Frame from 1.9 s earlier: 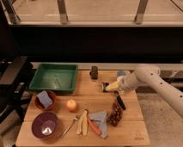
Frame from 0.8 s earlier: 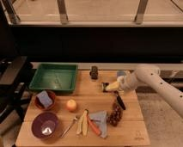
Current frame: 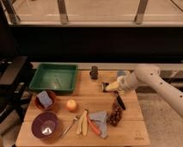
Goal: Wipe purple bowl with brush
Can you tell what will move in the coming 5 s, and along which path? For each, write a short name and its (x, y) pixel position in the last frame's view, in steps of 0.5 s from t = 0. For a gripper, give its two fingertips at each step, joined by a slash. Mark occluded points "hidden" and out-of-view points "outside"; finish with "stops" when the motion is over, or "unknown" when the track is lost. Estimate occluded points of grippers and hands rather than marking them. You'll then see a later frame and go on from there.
dish brush with black handle: (114, 95) (114, 95) (114, 95) (114, 95) (114, 95) (113, 94) (112, 92) (111, 92) (104, 91) (94, 89) (85, 89)
robot's right gripper: (123, 95)/(108, 91) (125, 96)/(108, 92) (126, 98)/(110, 94) (126, 100)/(110, 95) (124, 101)/(110, 97) (120, 100)/(115, 99) (118, 101)/(117, 100) (117, 101)/(116, 100) (114, 93)/(113, 93) (105, 89)/(104, 89) (93, 93)/(92, 93)

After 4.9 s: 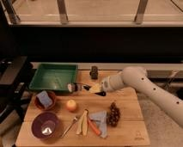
dish brush with black handle: (85, 89) (82, 91) (75, 94) (61, 102) (47, 116) (47, 117) (53, 121) (57, 121) (57, 119) (55, 119) (59, 122)
robot's right gripper: (95, 92)/(94, 92) (90, 94)/(89, 94) (89, 94)/(88, 94) (72, 99)/(72, 100) (62, 113)/(62, 114) (63, 114)/(62, 115) (66, 119)/(65, 120) (70, 121)/(69, 122) (69, 116)/(68, 117) (64, 117)/(63, 118) (71, 120)/(70, 121)

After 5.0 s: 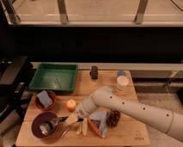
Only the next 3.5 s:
dish brush with black handle: (59, 122) (58, 118) (56, 122) (61, 123) (62, 123) (57, 125) (60, 124) (59, 120)
purple bowl: (45, 125) (47, 126) (48, 126) stops
robot's right gripper: (71, 120)/(70, 121) (72, 114)/(71, 115) (67, 119)/(66, 120) (74, 123)/(73, 124) (74, 117)/(73, 118) (66, 120)/(66, 120) (73, 123)/(72, 124) (73, 116)/(72, 116)

